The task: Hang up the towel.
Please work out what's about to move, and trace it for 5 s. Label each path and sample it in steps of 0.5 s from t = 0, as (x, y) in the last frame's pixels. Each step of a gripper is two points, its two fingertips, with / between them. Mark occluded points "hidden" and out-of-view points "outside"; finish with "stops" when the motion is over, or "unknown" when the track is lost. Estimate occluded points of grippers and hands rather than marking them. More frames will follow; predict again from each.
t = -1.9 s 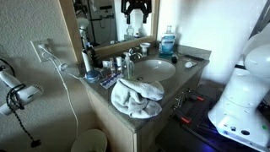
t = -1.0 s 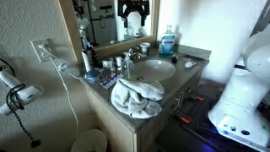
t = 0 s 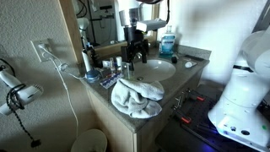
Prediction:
white towel: (136, 98) (136, 98) (136, 98) (140, 93) (143, 88) (155, 70) (162, 34) (163, 10) (164, 4) (166, 1) hidden
gripper: (143, 63)/(132, 70) (142, 76)/(132, 84) (140, 87)/(134, 92) (136, 91)/(135, 93) (145, 82)/(144, 82) (162, 49)/(162, 50) (166, 17)/(164, 17) outside outside outside outside

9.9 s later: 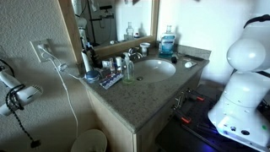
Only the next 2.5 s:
white towel: (197, 0) (193, 2) (193, 3) (192, 4) (194, 7) (196, 9)

